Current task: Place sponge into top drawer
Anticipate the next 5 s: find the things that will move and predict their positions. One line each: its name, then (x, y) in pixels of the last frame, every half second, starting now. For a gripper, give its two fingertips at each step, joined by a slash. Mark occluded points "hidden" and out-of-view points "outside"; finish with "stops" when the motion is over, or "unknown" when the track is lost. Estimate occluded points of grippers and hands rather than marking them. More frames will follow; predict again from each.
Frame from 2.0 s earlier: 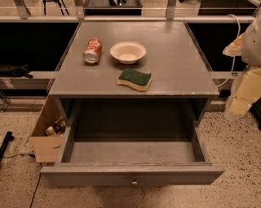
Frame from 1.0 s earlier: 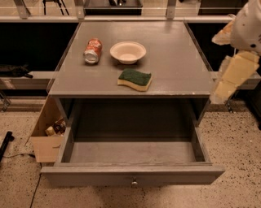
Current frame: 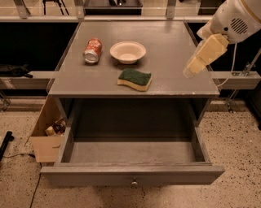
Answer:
robot gripper: (188, 74)/(189, 66) (167, 71)/(170, 63) (153, 68)/(157, 60) (142, 65)/(147, 57) (137, 64)/(143, 56) (132, 71)/(138, 61) (127, 78)/(134, 65) (126, 85)/(133, 70) (128, 83)/(135, 70) (131, 81)/(136, 71) (131, 81)/(137, 71)

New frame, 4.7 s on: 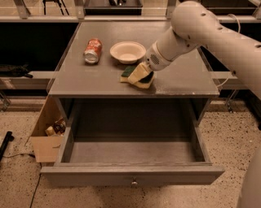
green and yellow sponge: (137, 77) (138, 77) (144, 75) (155, 73) (170, 76) (185, 78) (192, 89) (190, 105) (182, 119) (159, 130) (149, 134)
robot gripper: (131, 81)/(137, 71) (132, 80)/(137, 71) (138, 78)/(143, 69) (149, 77)/(154, 68) (162, 79)/(168, 69) (176, 81)/(182, 71) (182, 93)/(189, 82) (181, 108)/(188, 98) (173, 122)/(180, 113) (150, 134)/(157, 125) (140, 137)/(147, 129)

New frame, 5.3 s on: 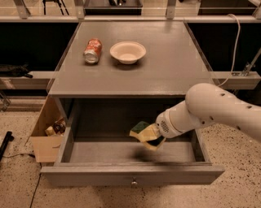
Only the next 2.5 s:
green and yellow sponge: (148, 136) (147, 137) (146, 138) (146, 138) (146, 138) (146, 143)
robot gripper: (140, 139)/(146, 130) (139, 139)/(145, 131) (139, 139)/(144, 132) (139, 139)/(144, 132) (139, 139)/(144, 132) (132, 142)/(140, 130)

